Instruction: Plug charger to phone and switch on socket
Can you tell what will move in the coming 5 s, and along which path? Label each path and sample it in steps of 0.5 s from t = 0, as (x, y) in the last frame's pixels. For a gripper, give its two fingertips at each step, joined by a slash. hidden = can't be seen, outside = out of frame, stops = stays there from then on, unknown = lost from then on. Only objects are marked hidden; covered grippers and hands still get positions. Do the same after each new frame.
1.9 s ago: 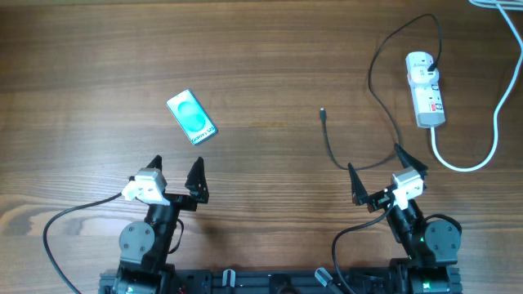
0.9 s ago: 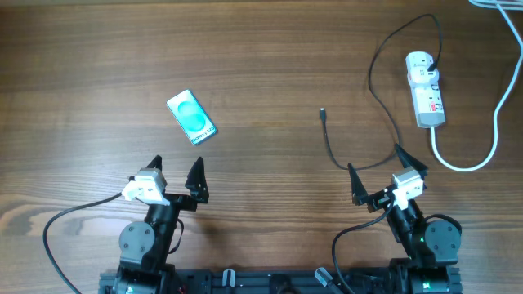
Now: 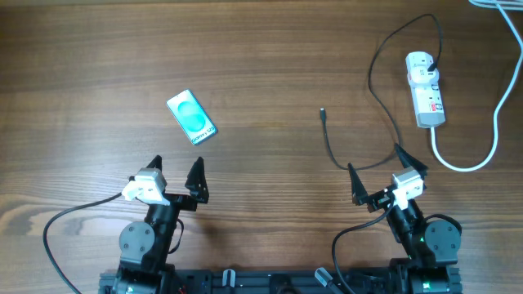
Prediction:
robot's left gripper: (160, 156)/(199, 158) (160, 156)/(199, 158) (160, 156)/(199, 158) (160, 156)/(199, 158) (133, 152)/(179, 160) (122, 88)/(180, 81) (182, 81)/(182, 81) (179, 81)/(181, 80) (165, 91)/(209, 77) (173, 92)/(214, 78) (183, 108)/(219, 91)

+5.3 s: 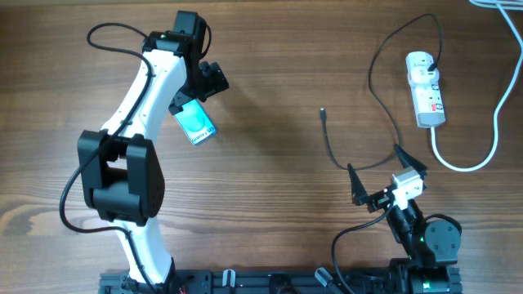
blue-screen smartphone: (192, 117) (192, 117) (192, 117) (192, 117) (192, 117) (192, 117) (192, 117) (191, 117) (194, 122) (199, 130) (205, 138)
robot's left gripper: (184, 106)/(218, 90) (179, 120)/(209, 100) (180, 118)/(209, 98) (182, 117)/(209, 99) (183, 115)/(213, 95) (183, 114)/(212, 94) (185, 113)/(210, 96) (178, 120)/(206, 100) (175, 126)/(204, 106) (178, 126)/(201, 110) (194, 148)/(223, 132)

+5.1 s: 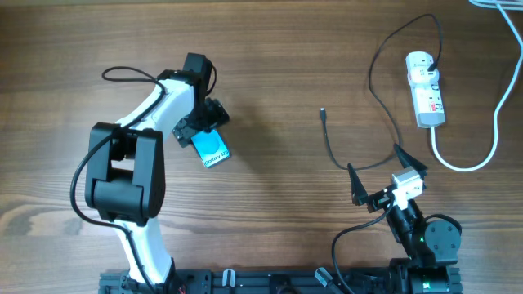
robot's left gripper: (192, 141)/(220, 125) (190, 144)/(218, 128) (195, 143)/(213, 134) (193, 145)/(217, 132) (194, 143)/(215, 132) (195, 141)/(217, 127) (195, 140)/(218, 127) (196, 140)/(218, 126) (190, 143)/(221, 125) (191, 145)/(218, 128) (189, 144)/(215, 127)

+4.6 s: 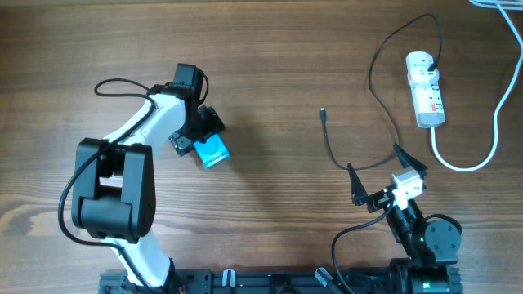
robot's right gripper: (350, 164)/(393, 145) (350, 164)/(393, 145) (350, 164)/(393, 145) (350, 164)/(393, 145) (350, 164)/(393, 145) (350, 164)/(393, 145) (350, 164)/(393, 145) (350, 164)/(393, 145) (350, 164)/(393, 145) (349, 163)/(389, 142) (353, 111)/(391, 93)

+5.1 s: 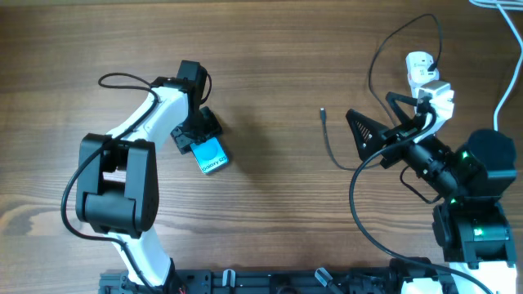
blue-screen smartphone: (204, 144) (204, 140) (206, 142) (210, 145) (210, 146) (209, 147) (209, 148) (208, 149) (209, 140) (218, 119) (220, 110)
robot's left gripper: (193, 148)/(214, 137) (194, 144)/(214, 130) (197, 144)/(217, 131) (202, 146)/(224, 134) (202, 147)/(224, 135) (201, 148)/(224, 136) (201, 149)/(224, 136) (199, 149)/(227, 135) (186, 127)/(213, 104) (195, 99)/(218, 89) (183, 110)/(204, 93)
robot's right gripper: (349, 112)/(385, 95) (318, 129)/(339, 128) (257, 151)/(274, 145) (237, 159)/(247, 154) (230, 158)/(241, 154) (224, 156)/(232, 155) (217, 159)/(222, 158) (219, 157)/(219, 157) (223, 140)/(223, 140) (231, 129)/(231, 129) (232, 119)/(232, 120)

